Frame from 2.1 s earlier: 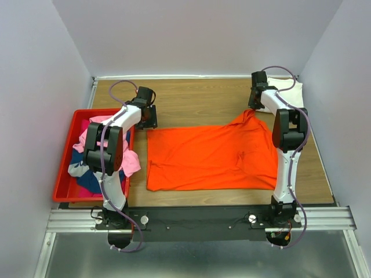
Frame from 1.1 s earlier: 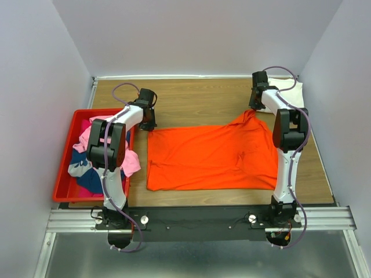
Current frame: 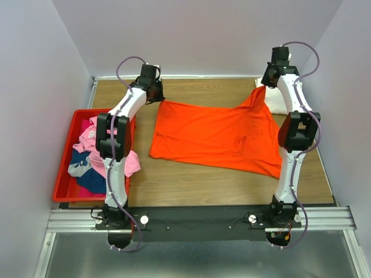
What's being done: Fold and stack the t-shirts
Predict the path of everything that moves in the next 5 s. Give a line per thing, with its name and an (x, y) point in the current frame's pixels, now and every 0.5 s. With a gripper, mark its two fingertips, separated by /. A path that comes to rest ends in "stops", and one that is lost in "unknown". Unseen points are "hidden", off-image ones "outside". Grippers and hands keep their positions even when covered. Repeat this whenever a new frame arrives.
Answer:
orange t-shirt: (221, 136) (222, 137) (220, 141) (220, 143) stops
robot's left gripper: (162, 100)/(162, 100) (159, 109)/(159, 109) (156, 109)/(156, 109) (154, 113)/(154, 113) (148, 126)/(157, 126) (166, 114)/(175, 114) (166, 115)/(175, 115) (166, 117)/(175, 117) (166, 117)/(175, 117) (166, 120)/(174, 120) (166, 120)/(174, 120)
robot's right gripper: (265, 84)/(265, 84) (272, 96)/(272, 96) (270, 123)/(270, 123) (273, 128)/(273, 128) (266, 141)/(278, 145) (233, 139)/(241, 140) (234, 152)/(239, 152) (243, 151)/(247, 151) (246, 146)/(250, 147) (246, 150)/(251, 150) (247, 148)/(247, 148)

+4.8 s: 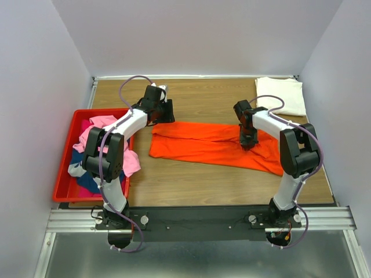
robot's left gripper: (166, 120)/(174, 120) (166, 121)/(174, 120) (165, 121)/(174, 120) (165, 121)/(174, 121) (167, 124)/(175, 123) (166, 129)/(174, 128) (166, 129)/(174, 128) (167, 128)/(172, 126) (165, 127)/(173, 126) (175, 121)/(184, 121) (180, 131)/(189, 131)
robot's right gripper: (247, 149)/(248, 149) (245, 148)/(245, 148) (238, 151)/(238, 151) (234, 153)/(236, 154) (240, 128)/(251, 132) (268, 123)/(278, 129) (271, 129)/(274, 131) (276, 133)/(276, 133) (279, 133)/(283, 136) (281, 119)/(290, 124) (255, 125)/(264, 130)

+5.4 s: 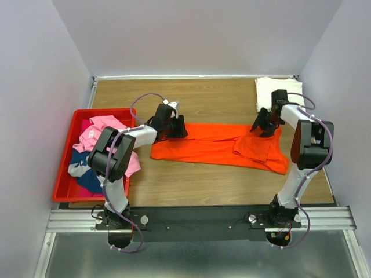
orange t-shirt: (221, 146) (218, 145) (205, 145) (202, 144) (198, 143) (200, 141) (201, 137) (202, 133) stops
robot's left gripper: (179, 134)/(187, 135) (176, 145)/(184, 145) (173, 159)/(181, 159) (172, 166)/(180, 166) (173, 168)/(180, 168) (174, 170)/(182, 171) (183, 171)/(189, 172) (194, 169)/(199, 171) (197, 152)/(203, 155) (180, 151)/(188, 153) (171, 160)/(179, 160)
robot's right gripper: (251, 131)/(259, 136) (238, 123)/(247, 127) (223, 109)/(231, 112) (203, 99)/(212, 103) (200, 98)/(210, 101) (206, 106)/(217, 108) (204, 103)/(214, 106) (197, 97)/(207, 99) (198, 98)/(209, 99) (211, 116)/(224, 118) (209, 168)/(224, 169)

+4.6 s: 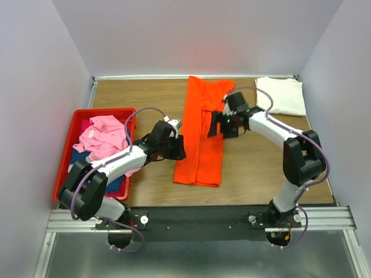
orange t-shirt: (203, 132) (203, 132) (203, 132) (203, 132) (203, 132) (203, 132) (203, 132) (205, 128) (206, 121) (206, 117) (206, 113)
robot's left gripper: (178, 155)/(186, 156) (171, 163)/(179, 163) (168, 168)/(177, 168) (169, 170)/(177, 170) (170, 177)/(178, 177) (172, 180)/(179, 180) (177, 181)/(177, 181) (184, 166)/(184, 166) (188, 150)/(188, 150) (189, 131)/(189, 131) (191, 113)/(191, 113)
robot's right gripper: (208, 135)/(222, 137) (211, 171)/(224, 172) (212, 181)/(222, 182) (217, 182)/(222, 183) (219, 183)/(219, 183) (218, 183)/(218, 183) (218, 183)/(218, 183) (217, 172)/(217, 172) (218, 155)/(218, 155) (222, 136)/(222, 136) (225, 122)/(225, 122)

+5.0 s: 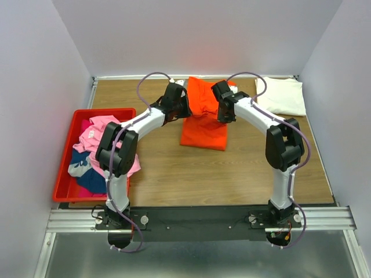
robot's left gripper: (191, 113)/(191, 113) (191, 110)/(191, 110) (183, 111)/(194, 110) (181, 118)/(190, 117) (181, 130)/(188, 130) (181, 132)/(188, 132) (182, 138)/(188, 138) (183, 139)/(188, 139) (187, 139)/(189, 139) stops
robot's right gripper: (225, 122)/(225, 122) (225, 117)/(225, 117) (220, 112)/(232, 112) (220, 116)/(234, 117) (222, 139)/(234, 141) (224, 143)/(231, 144) (225, 143)/(229, 144) (225, 143)/(229, 144) (225, 144)/(228, 144) (227, 144)/(227, 144) (233, 141)/(233, 141)

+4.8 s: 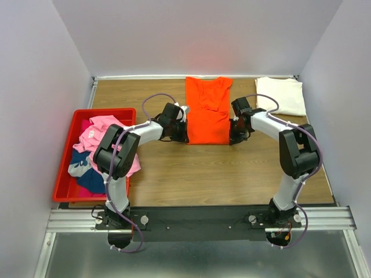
orange t-shirt: (208, 111) (209, 112) (209, 117) (209, 124) (210, 123) (210, 120) (209, 116) (207, 112) (204, 110) stops
robot's left gripper: (189, 141)/(189, 141) (188, 136)/(188, 136) (187, 134)/(187, 134) (188, 135)/(188, 135) (188, 122)/(188, 122) (186, 112)/(186, 112) (184, 108)/(184, 108) (182, 103)/(182, 103) (167, 91)/(176, 89) (177, 113)/(183, 112) (181, 109)/(183, 109)
robot's right gripper: (231, 144)/(231, 144) (235, 140)/(235, 140) (241, 135)/(241, 135) (242, 132)/(242, 132) (240, 119)/(240, 119) (234, 103)/(234, 103) (229, 98)/(229, 98) (226, 94)/(227, 94) (220, 79)/(236, 81) (219, 103)/(232, 105) (220, 104)/(232, 107)

